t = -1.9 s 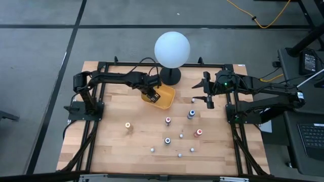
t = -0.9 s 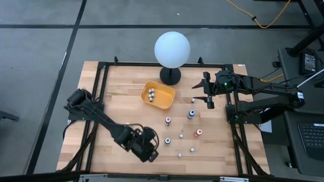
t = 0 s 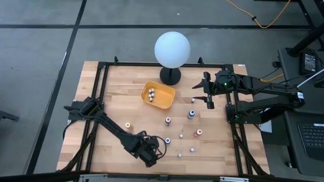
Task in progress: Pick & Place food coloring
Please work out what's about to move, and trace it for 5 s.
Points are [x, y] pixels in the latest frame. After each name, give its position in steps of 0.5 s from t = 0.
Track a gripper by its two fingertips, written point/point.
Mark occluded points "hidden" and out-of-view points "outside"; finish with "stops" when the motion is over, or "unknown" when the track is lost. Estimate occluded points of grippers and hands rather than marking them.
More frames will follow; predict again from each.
robot's left gripper: [151, 145]/[153, 151] [152, 146]/[153, 152] [152, 147]/[153, 150] [154, 146]/[154, 148] [159, 112]/[160, 113] [159, 93]/[160, 94] [157, 94]/[158, 96] [157, 91]/[158, 92] stops

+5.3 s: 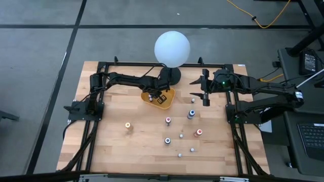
yellow food coloring bottle: [129, 127] [129, 127] [129, 127] [129, 127] [129, 127] [129, 127] [129, 127] [129, 127] [129, 127] [137, 118] [150, 103]
robot's left gripper: [156, 92]/[157, 93] [154, 92]/[156, 94] [154, 90]/[157, 92] [146, 89]/[149, 91] [125, 110]/[127, 114] [122, 122]/[125, 129] [125, 120]/[127, 128] [129, 122]/[130, 128] [130, 122]/[130, 127] [137, 118]/[138, 121] [147, 101]/[148, 105]

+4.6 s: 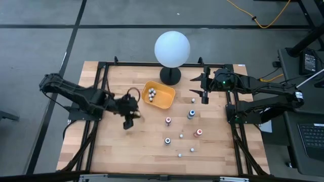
yellow food coloring bottle: [139, 116] [152, 100] [166, 94] [169, 94] [169, 95] hidden hidden [169, 95] stops
robot's left gripper: [139, 113]/[140, 117] [153, 97]/[153, 101] [167, 92]/[167, 96] [170, 92]/[171, 95] [170, 91]/[170, 96] [170, 88]/[171, 94] [172, 80]/[173, 86] [155, 68]/[157, 73] [153, 70]/[155, 74] [154, 68]/[156, 72] [154, 66]/[156, 71]
robot's right gripper: [189, 90]/[190, 81] [189, 90]/[190, 81] [189, 90]/[190, 81] [190, 90]/[190, 81] [190, 90]/[191, 81] [190, 90]/[191, 81] [190, 90]/[190, 81] [196, 94]/[198, 86] [196, 102]/[199, 96] [195, 104]/[198, 97] [192, 103]/[196, 97]

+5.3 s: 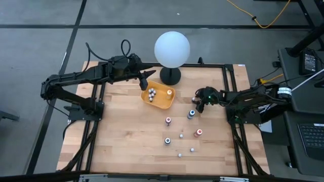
small white cap: [193, 100] [193, 99] [192, 99] [190, 98] [189, 97] [184, 90] [181, 86] stops
robot's left gripper: [154, 66]/[156, 70] [154, 66]/[156, 70] [154, 66]/[156, 70] [153, 67]/[155, 71] [152, 71]/[154, 74] [158, 79]/[159, 83] [166, 85]/[167, 91] [176, 82]/[177, 88] [180, 83]/[181, 89] stops
robot's right gripper: [193, 103]/[195, 98] [192, 102]/[194, 99] [192, 102]/[193, 99] [192, 102]/[193, 100] [188, 100]/[188, 98] [183, 93]/[184, 91] [180, 89]/[180, 86] stops

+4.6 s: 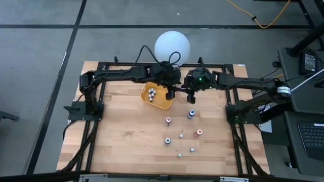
robot's left gripper: [181, 84]/[182, 90] [181, 85]/[181, 89] [180, 87]/[180, 89] [181, 87]/[181, 88] [168, 83]/[168, 85] [157, 96]/[158, 98] [160, 95]/[161, 97] [159, 92]/[160, 93] stops
robot's right gripper: [179, 91]/[179, 88] [179, 91]/[179, 88] [179, 91]/[179, 88] [179, 93]/[179, 89] [189, 89]/[190, 82] [196, 85]/[199, 78] stops

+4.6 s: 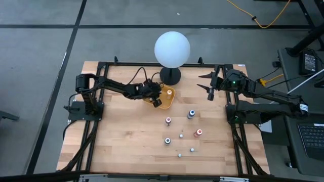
robot's left gripper: [160, 91]/[161, 93] [159, 90]/[160, 93] [162, 87]/[164, 90] [159, 89]/[160, 93] [154, 97]/[154, 100] [151, 95]/[151, 99] [153, 95]/[154, 98] [154, 95]/[155, 98] stops
robot's right gripper: [197, 84]/[199, 77] [197, 84]/[199, 77] [197, 84]/[199, 77] [197, 85]/[199, 77] [198, 104]/[196, 96] [193, 129]/[190, 122] [201, 147]/[197, 140] [199, 153]/[198, 146] [195, 156]/[193, 148] [195, 155]/[194, 147] [198, 155]/[198, 148]

